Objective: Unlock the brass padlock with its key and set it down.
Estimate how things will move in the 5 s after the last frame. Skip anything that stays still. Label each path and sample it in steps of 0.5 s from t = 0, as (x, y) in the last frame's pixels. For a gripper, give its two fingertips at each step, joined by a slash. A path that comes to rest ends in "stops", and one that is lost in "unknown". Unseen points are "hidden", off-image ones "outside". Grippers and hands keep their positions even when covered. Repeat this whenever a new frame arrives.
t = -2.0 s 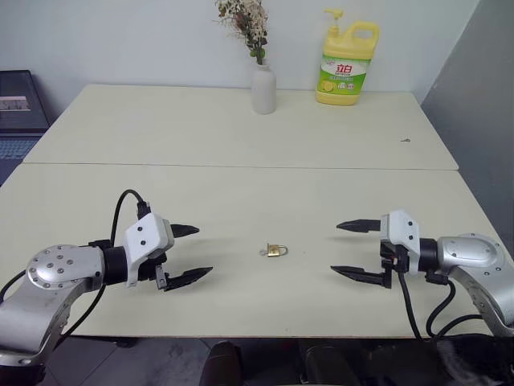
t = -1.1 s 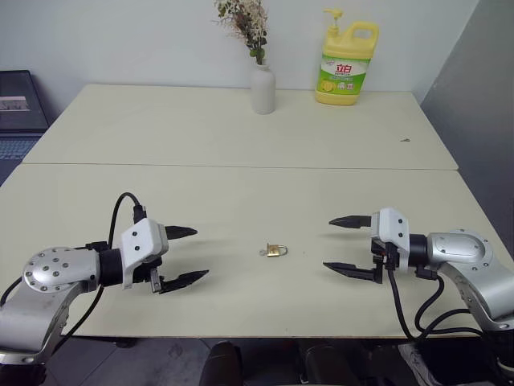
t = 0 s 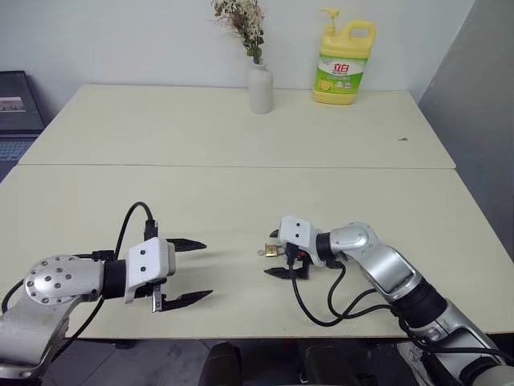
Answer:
brass padlock: (275, 251) (275, 251) (276, 251) (312, 221) (318, 195) (309, 193) (305, 195) stops
small silver key: (263, 253) (263, 253) (264, 252) (300, 221) (305, 194) (294, 193) (292, 195) stops
left gripper: (207, 246)/(214, 290) (212, 243)/(218, 287) (214, 242)/(219, 285) (237, 212)/(248, 250) (265, 185)/(276, 216) (283, 182)/(292, 206) (293, 193)/(294, 195) (292, 195)/(294, 196) (292, 194)/(292, 196) (293, 194)/(294, 196) (285, 189)/(290, 201)
right gripper: (269, 236)/(263, 271) (270, 239)/(265, 269) (272, 244)/(271, 257) (308, 215)/(307, 227) (315, 187)/(313, 201) (305, 185)/(304, 200) (302, 187)/(301, 201) stops

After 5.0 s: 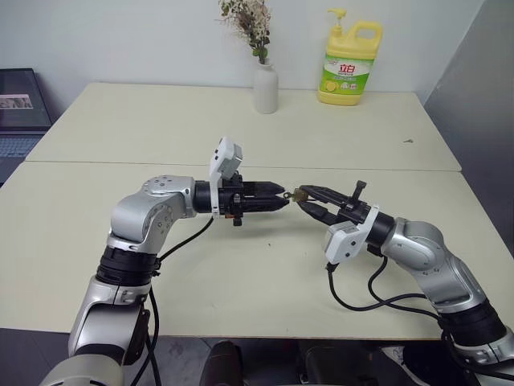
brass padlock: (304, 195) (303, 196) (302, 197) (300, 198) (300, 197) (297, 198) (297, 200) (296, 206) (296, 211) (296, 217) (291, 227)
left gripper: (285, 189)/(290, 201) (289, 188)/(293, 202) (291, 186)/(296, 204) (295, 186)/(300, 204) (301, 194)/(304, 199) (295, 194)/(298, 200) (296, 196)/(299, 203) (295, 202)/(297, 209) (295, 205)/(299, 212) (295, 210)/(299, 217) (290, 221)/(293, 227)
right gripper: (299, 187)/(297, 202) (298, 188)/(296, 203) (297, 190)/(295, 205) (296, 191)/(295, 206) (296, 190)/(295, 207) (320, 187)/(312, 224) (299, 207)/(299, 210) (303, 203)/(303, 207) (304, 209)/(303, 213) (305, 216)/(303, 225) (319, 213)/(313, 251)

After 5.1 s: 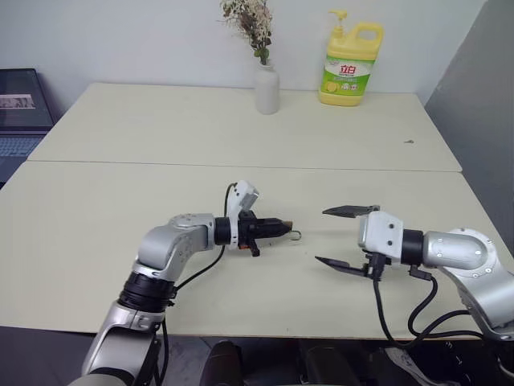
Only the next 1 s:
right gripper: (322, 212)/(315, 257) (319, 219)/(313, 262) (320, 225)/(316, 268)

